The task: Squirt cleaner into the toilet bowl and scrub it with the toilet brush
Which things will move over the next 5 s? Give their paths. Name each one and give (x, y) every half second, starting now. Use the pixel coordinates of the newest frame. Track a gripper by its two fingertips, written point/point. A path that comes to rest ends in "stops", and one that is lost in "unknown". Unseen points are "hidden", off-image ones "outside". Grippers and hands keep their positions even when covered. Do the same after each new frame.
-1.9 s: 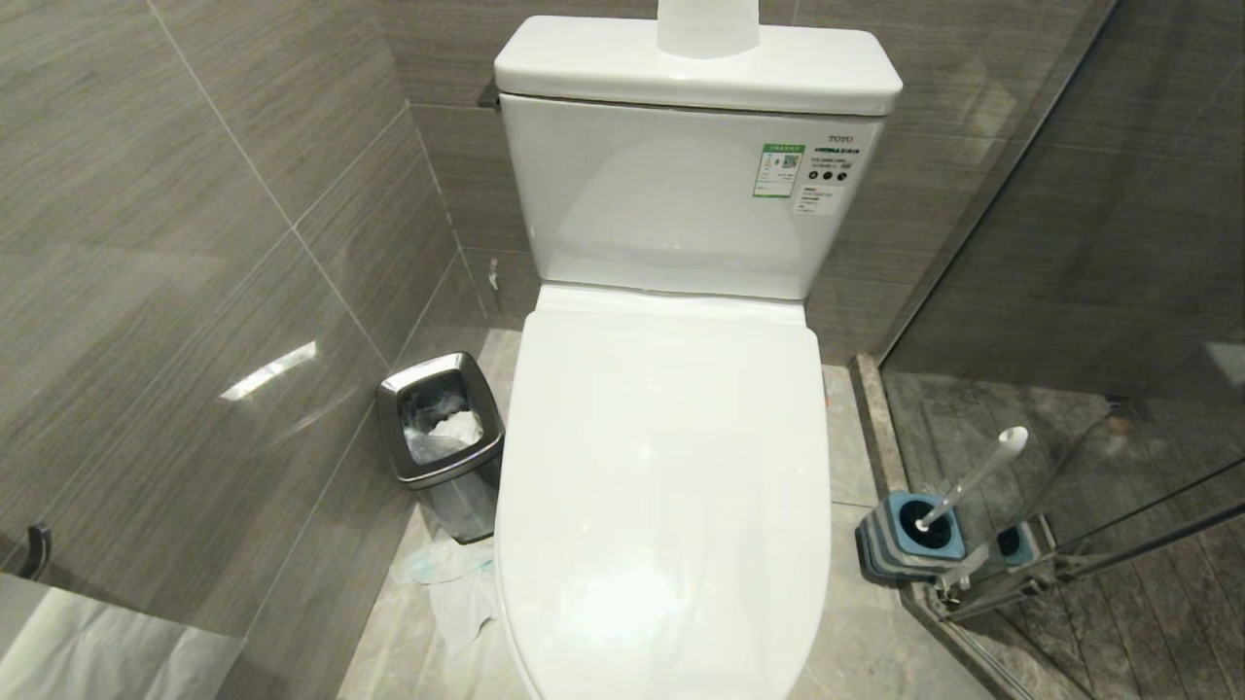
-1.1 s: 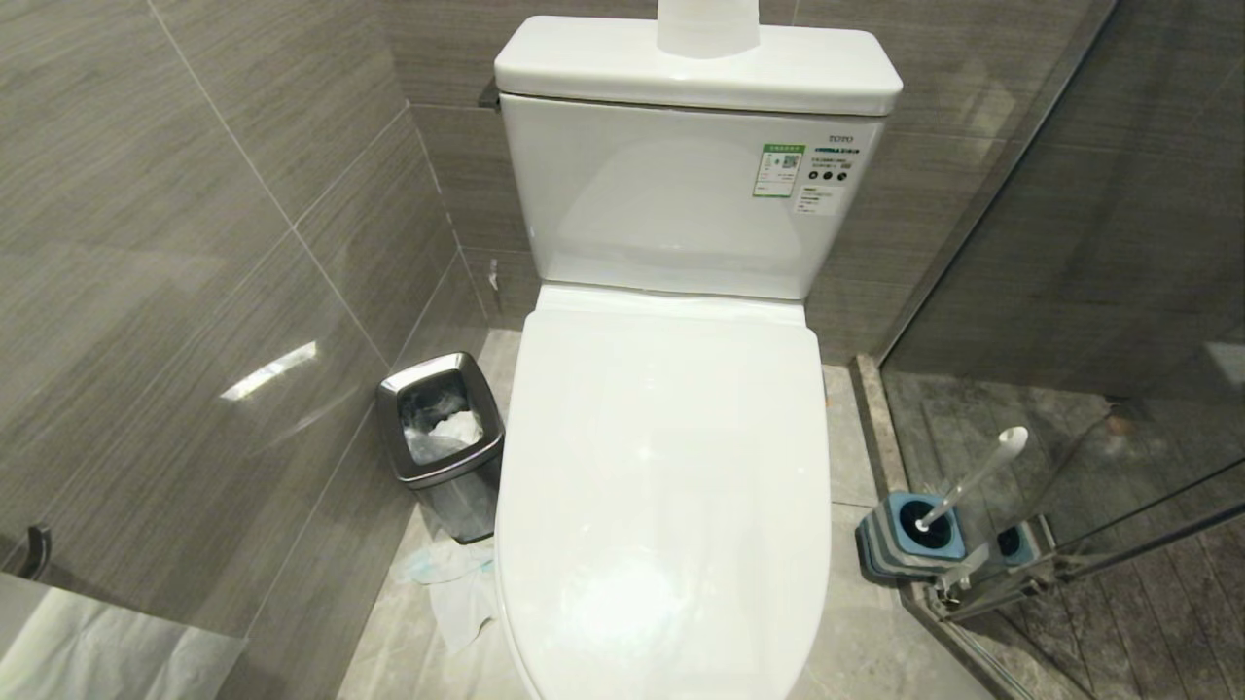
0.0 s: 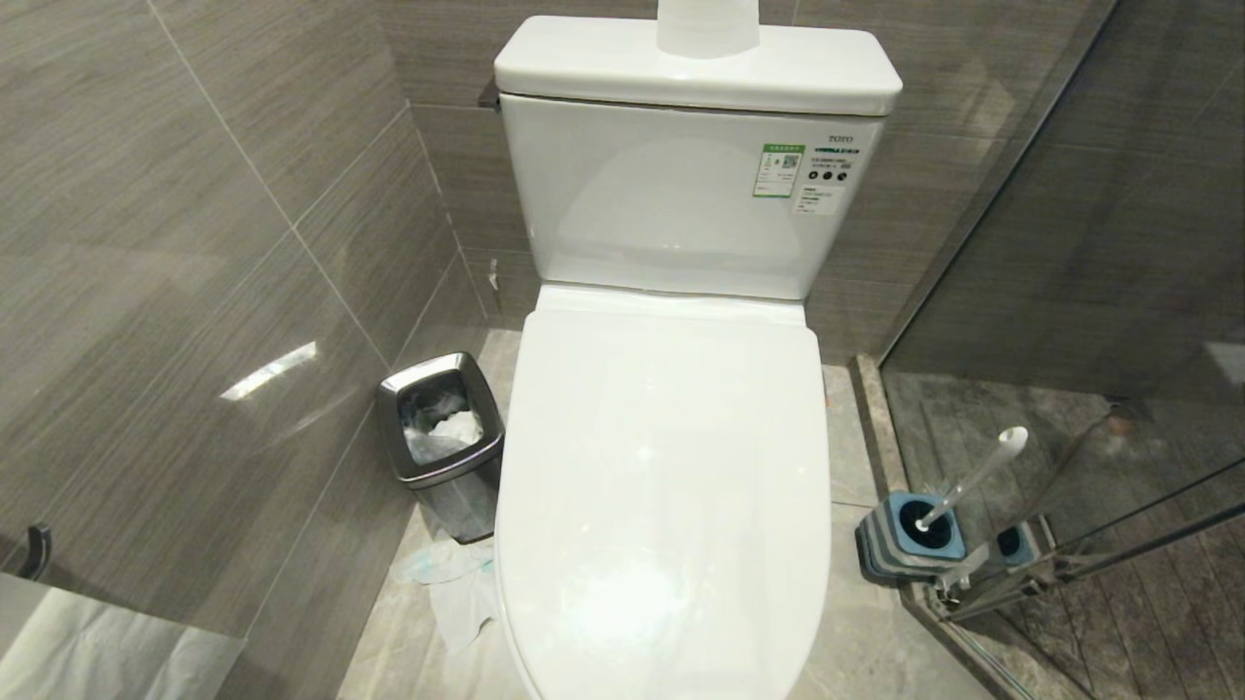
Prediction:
robot's left gripper: outside outside outside outside outside outside outside (108, 522)/(111, 524) (254, 515)/(257, 517) (317, 527)/(319, 528) (347, 541)/(350, 542)

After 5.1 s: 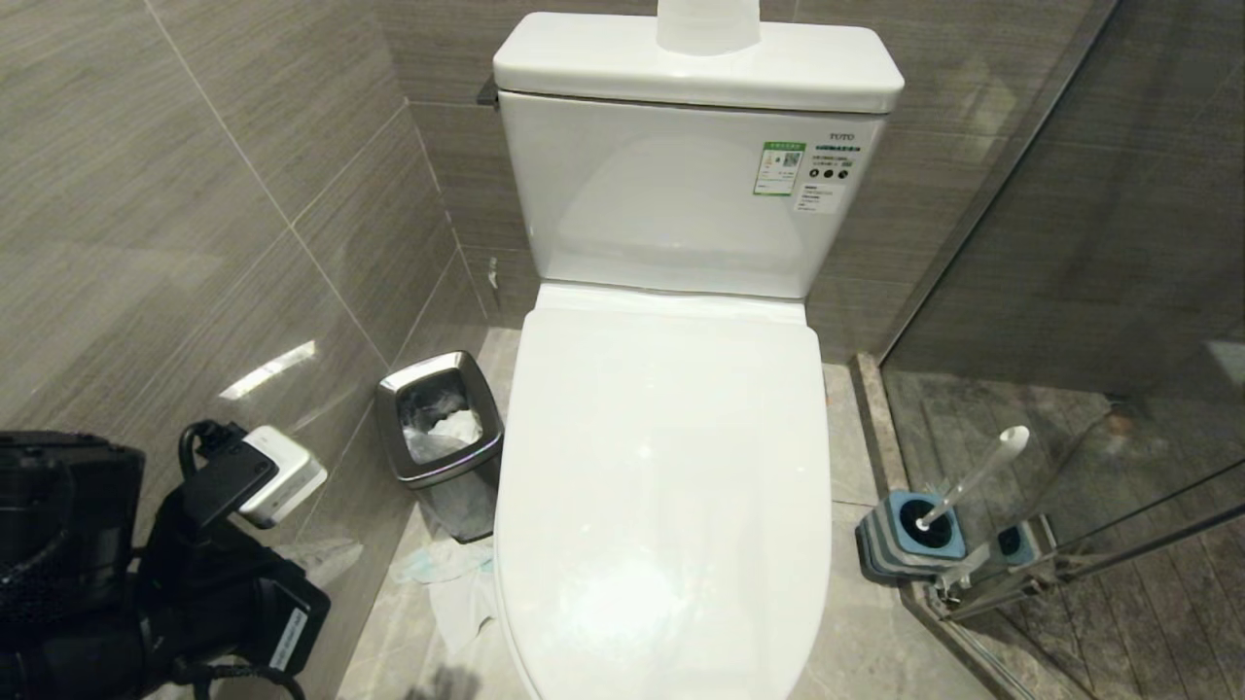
robot's left gripper: (350, 544)/(352, 545) (374, 567)/(376, 568) (422, 542)/(424, 542) (441, 543)/(442, 542) (459, 528)/(460, 528) (474, 563)/(476, 562) (499, 561)/(500, 561) (465, 567)/(465, 567) (380, 569)/(380, 568) (340, 604)/(339, 603) (387, 657)/(387, 656)

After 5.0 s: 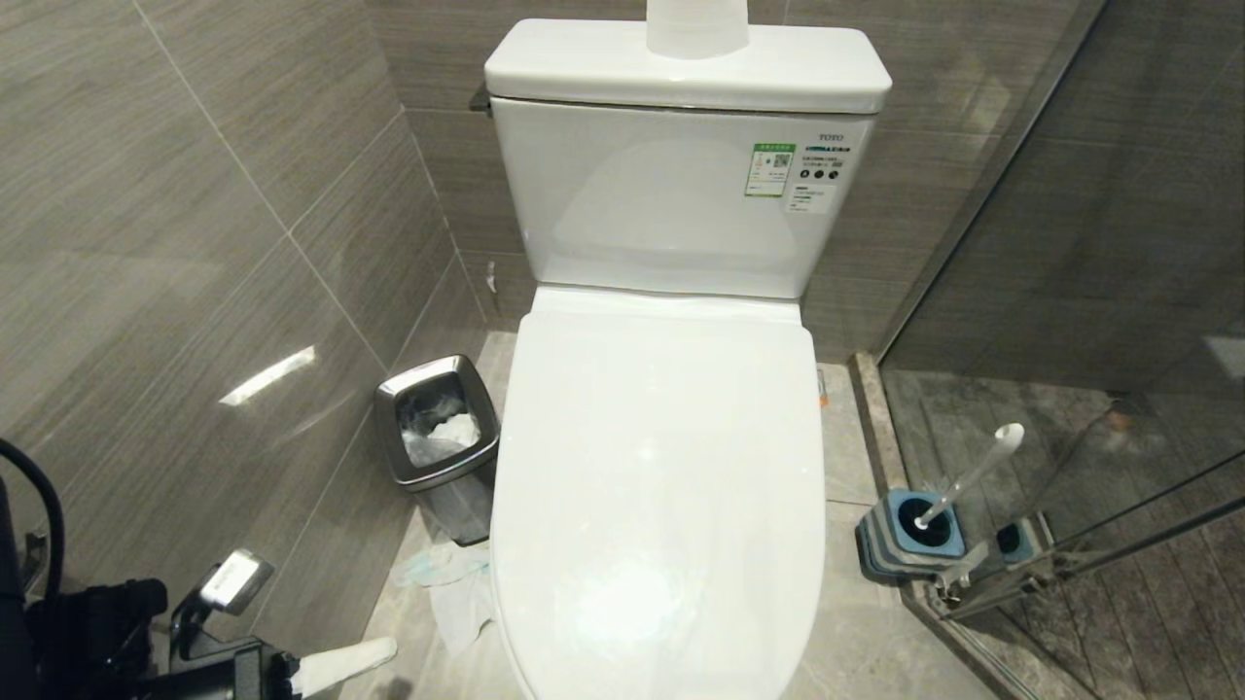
robot's left gripper: (387, 657)/(387, 656) (408, 665)/(408, 665) (411, 655)/(410, 656) (426, 669)/(426, 670) (433, 675)/(433, 675) (440, 685)/(440, 686) outside outside (467, 697)/(467, 698) stops

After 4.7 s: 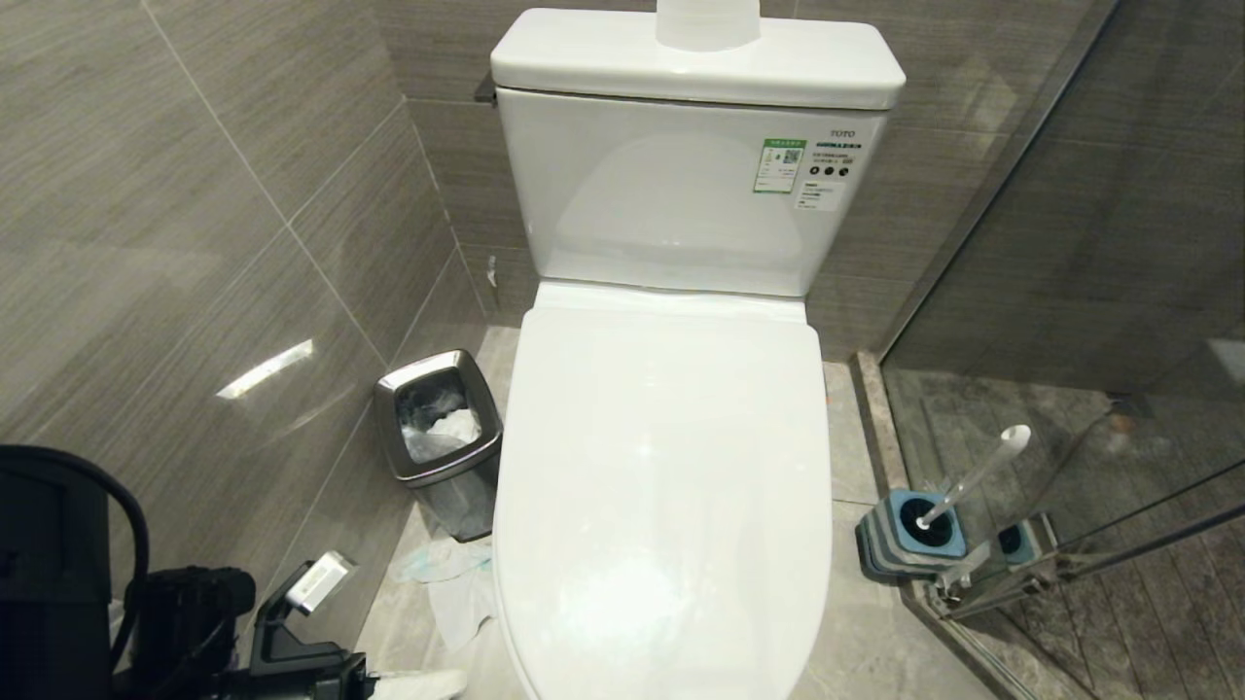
robot's left gripper: (462, 687)/(462, 687) (473, 698)/outside outside outside (470, 698)/(470, 698) (463, 684)/(466, 693) (466, 671)/(470, 684) (464, 636)/(468, 633) (464, 609)/(464, 586) (475, 613)/(476, 592) (490, 622)/(493, 614)

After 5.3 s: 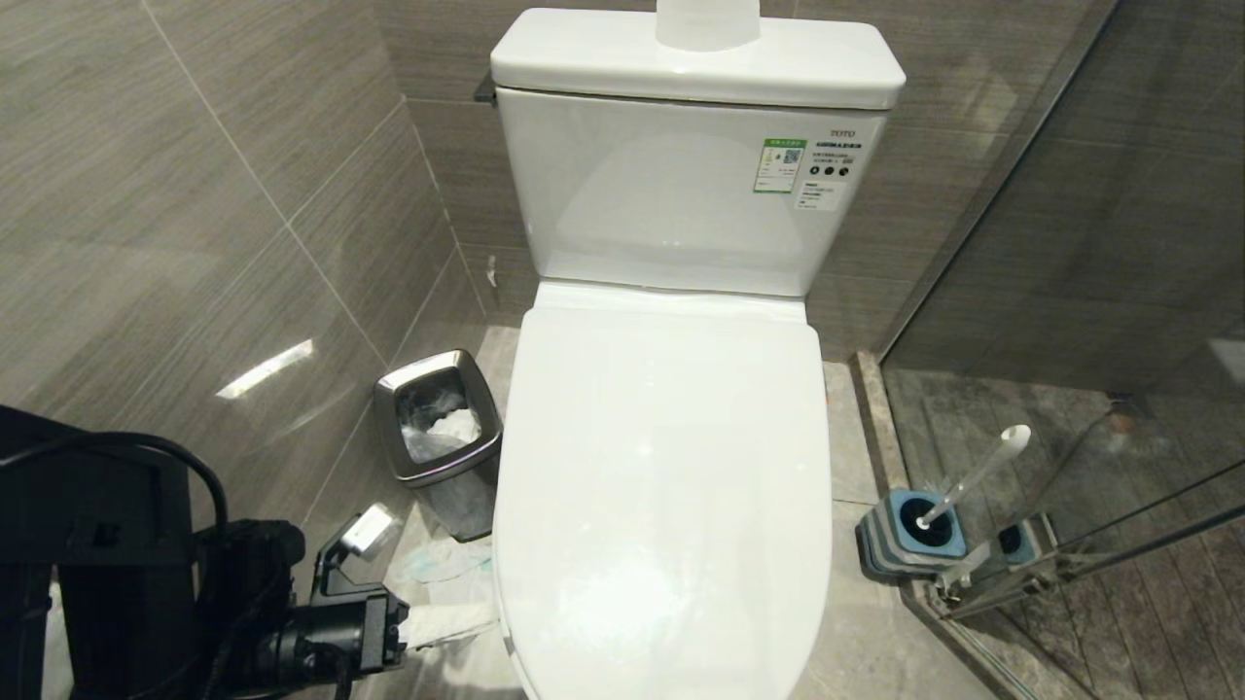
white toilet lid: (661, 517) (662, 517) (663, 517) (665, 517) (667, 517) (667, 517) (668, 516) (670, 514) (672, 508) (674, 502) (676, 492)
robot's left gripper: (491, 627)/(495, 620) (501, 630)/(506, 630) (506, 629)/(517, 634) (519, 631)/(531, 642) (529, 636)/(541, 647) (530, 634)/(539, 637) (534, 628)/(541, 625) (538, 604)/(542, 583) (542, 577)/(546, 553) (535, 537)/(531, 496) (541, 492)/(535, 434)

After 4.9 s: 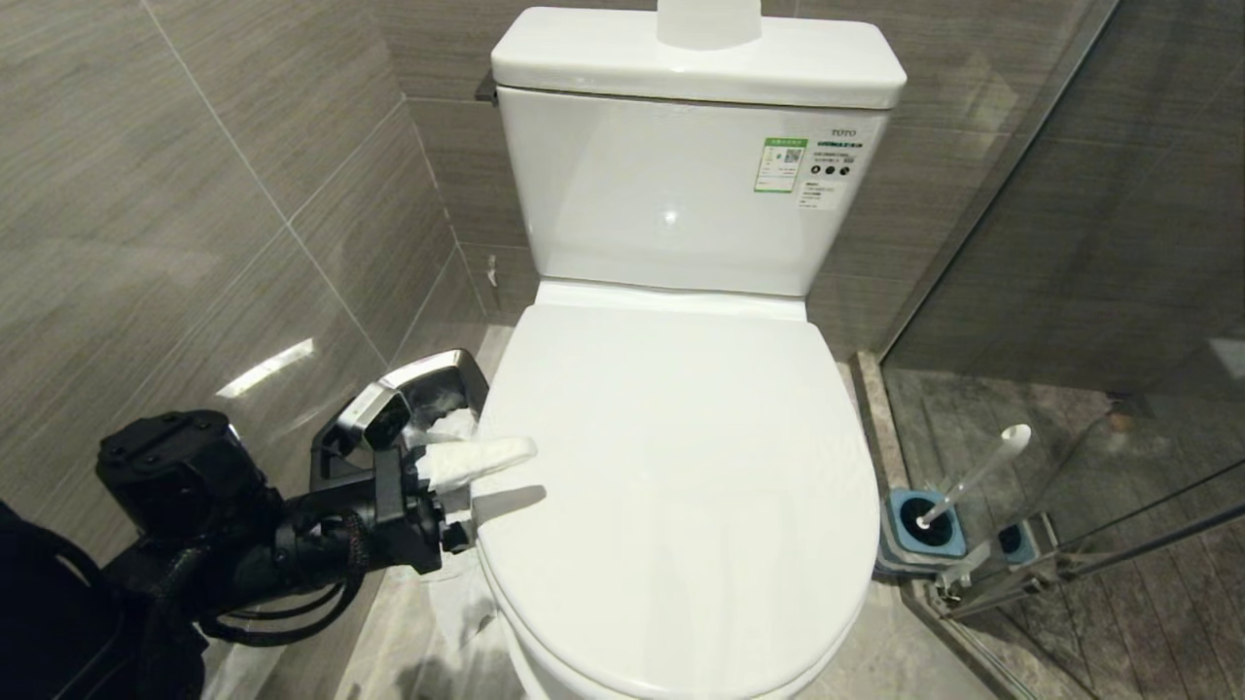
white toilet lid: (675, 496) (683, 467) (681, 451) (685, 436) (693, 406) (694, 349) (696, 292) (696, 249) (697, 225) (699, 203) (700, 181)
white toilet seat: (673, 509) (681, 485) (679, 469) (683, 453) (691, 426) (693, 366) (696, 305) (696, 264) (697, 240) (699, 218) (700, 196)
robot's left gripper: (537, 500)/(530, 443) (564, 463)/(559, 397) (551, 443)/(540, 374) (542, 421)/(525, 347) (555, 408)/(537, 331) (554, 362)/(524, 270) (553, 318)/(508, 210) (554, 284)/(502, 168) (551, 251)/(491, 125) (553, 234)/(497, 112) (549, 209)/(492, 85)

